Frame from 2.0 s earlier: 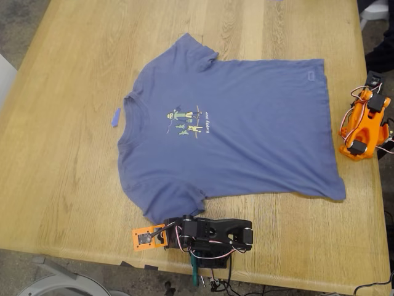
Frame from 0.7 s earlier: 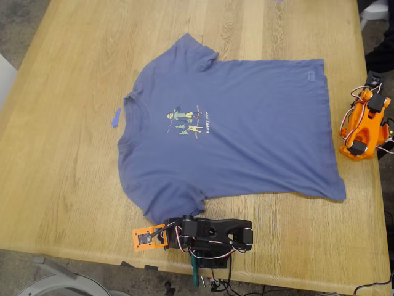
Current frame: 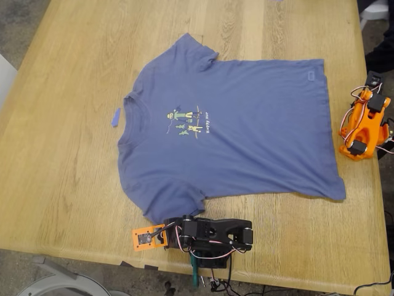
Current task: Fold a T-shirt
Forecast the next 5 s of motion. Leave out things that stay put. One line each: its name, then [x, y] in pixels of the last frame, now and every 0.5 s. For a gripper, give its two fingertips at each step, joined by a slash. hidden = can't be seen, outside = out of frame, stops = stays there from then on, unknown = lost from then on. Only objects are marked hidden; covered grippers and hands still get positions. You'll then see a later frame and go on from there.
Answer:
left gripper: [160, 238]/[162, 234] [160, 237]/[162, 232] [151, 245]/[158, 225] [146, 234]/[161, 210] [145, 212]/[170, 191] [148, 185]/[175, 170] [131, 177]/[155, 159] [120, 171]/[144, 155] [114, 176]/[138, 159] [110, 173]/[134, 158] [114, 169]/[134, 157]
right gripper: [360, 96]/[358, 101] [360, 96]/[358, 101] [349, 87]/[354, 104] [344, 79]/[344, 98] [342, 71]/[329, 86] [303, 97]/[306, 118] [263, 109]/[266, 129] [248, 121]/[250, 141] [249, 126]/[250, 144] [256, 127]/[256, 145] [260, 131]/[259, 148]

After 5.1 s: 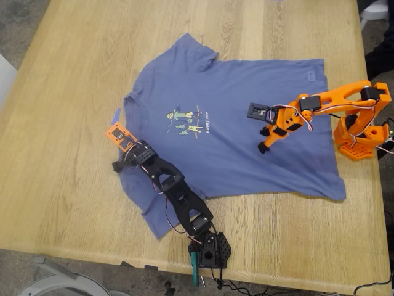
blue T-shirt: [223, 131] [223, 131] [224, 131] [224, 131] [225, 131] [226, 131] [229, 132] [232, 132] [238, 123] [244, 114] [252, 108]
left gripper: [114, 168]/[134, 157] [119, 163]/[134, 156] [124, 159]/[134, 155] [131, 154]/[136, 153] [137, 153]/[141, 151] [142, 152]/[146, 150] [154, 148]/[158, 146] [168, 134]/[171, 133] [190, 126]/[193, 126] [214, 118]/[217, 119] [240, 112]/[244, 113]
right gripper: [261, 132]/[260, 149] [258, 133]/[256, 149] [254, 138]/[252, 154] [251, 141]/[249, 157] [250, 143]/[247, 158] [248, 147]/[244, 161] [249, 151]/[247, 159] [250, 151]/[249, 156] [252, 131]/[251, 136] [256, 106]/[256, 110] [264, 85]/[264, 89]

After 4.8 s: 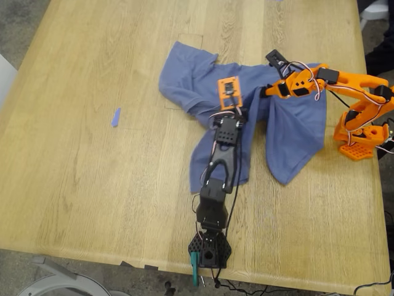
blue T-shirt: [248, 109] [257, 105] stops
left gripper: [228, 113]/[232, 113] [258, 111]/[262, 112] [279, 120]/[282, 121] [291, 126]/[294, 128] [296, 132]/[300, 134] [296, 135]/[300, 137] [291, 135]/[296, 137] [285, 132]/[290, 134] [283, 131]/[288, 133] [280, 130]/[284, 132] [278, 128]/[282, 130]
right gripper: [261, 91]/[261, 94] [270, 77]/[270, 81] [273, 75]/[273, 79] [277, 76]/[277, 80] [279, 77]/[279, 81] [279, 77]/[279, 81] [279, 78]/[279, 82] [280, 78]/[280, 82] [281, 77]/[281, 81] [283, 77]/[283, 80] [286, 76]/[286, 80]

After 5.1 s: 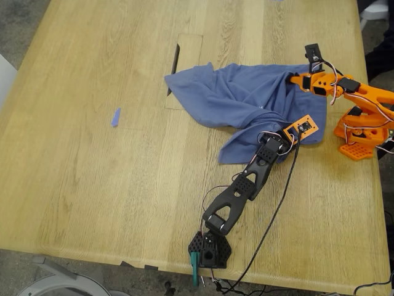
blue T-shirt: [255, 107] [247, 102] [245, 88] [259, 77] [278, 69] [289, 64] [289, 71] [285, 87] [292, 101] [304, 104] [318, 100]
left gripper: [277, 128]/[281, 129] [262, 114]/[267, 116] [251, 87]/[258, 89] [256, 63]/[266, 67] [258, 46]/[271, 56] [256, 43]/[271, 58] [255, 47]/[271, 63] [253, 58]/[270, 76] [258, 72]/[275, 91] [272, 82]/[288, 101] [284, 91]/[299, 109]
right gripper: [286, 76]/[286, 80] [285, 70]/[284, 73] [290, 41]/[289, 46] [305, 21]/[302, 26] [327, 6]/[323, 10] [343, 0]/[338, 4] outside [346, 13]/[341, 20] [354, 27]/[350, 35] [362, 25]/[357, 35] [378, 19]/[373, 28]

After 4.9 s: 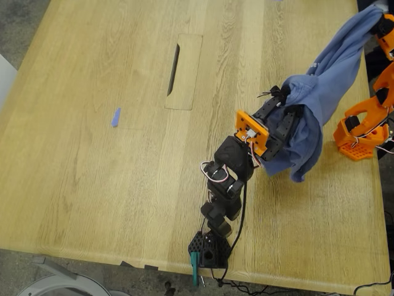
blue T-shirt: [318, 99] [319, 104] [304, 112] [288, 120] [275, 126] [266, 127] [259, 126] [254, 125] [249, 123] [243, 119] [238, 115]
left gripper: [284, 88]/[299, 106] [284, 102]/[298, 119] [271, 111]/[282, 124] [257, 121]/[266, 128] [244, 123]/[250, 128] [224, 118]/[231, 120] [207, 111]/[214, 113] [195, 109]/[202, 110] [185, 106]/[192, 105] [177, 101]/[184, 100] [172, 99]/[179, 99]
right gripper: [379, 18]/[373, 27] [377, 23]/[372, 33] [353, 37]/[349, 47] [329, 50]/[326, 60] [302, 61]/[299, 70] [279, 66]/[276, 74] [262, 69]/[259, 76] [247, 67]/[244, 73] [235, 64]/[232, 70] [226, 62]/[223, 68] [222, 57]/[219, 63]

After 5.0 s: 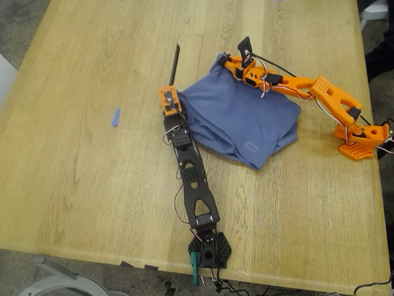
blue T-shirt: [238, 115] [240, 115] [244, 116] [248, 117] [251, 118] [253, 121] [256, 124] [256, 125] [257, 127] [260, 130] [262, 132]
left gripper: [172, 99]/[179, 99] [173, 105]/[180, 104] [182, 107]/[188, 106] [195, 108]/[202, 108] [209, 110]/[216, 110] [226, 118]/[233, 119] [244, 129]/[250, 131] [259, 141]/[265, 144] [268, 153]/[274, 157] [269, 165]/[274, 169] [268, 175]/[273, 179]
right gripper: [222, 57]/[219, 63] [226, 58]/[223, 63] [237, 59]/[235, 64] [252, 60]/[253, 65] [267, 64]/[269, 68] [279, 75]/[282, 79] [290, 86]/[293, 90] [296, 93]/[299, 98] [301, 100]/[304, 105] [309, 109]/[311, 114] [314, 117]/[316, 122]

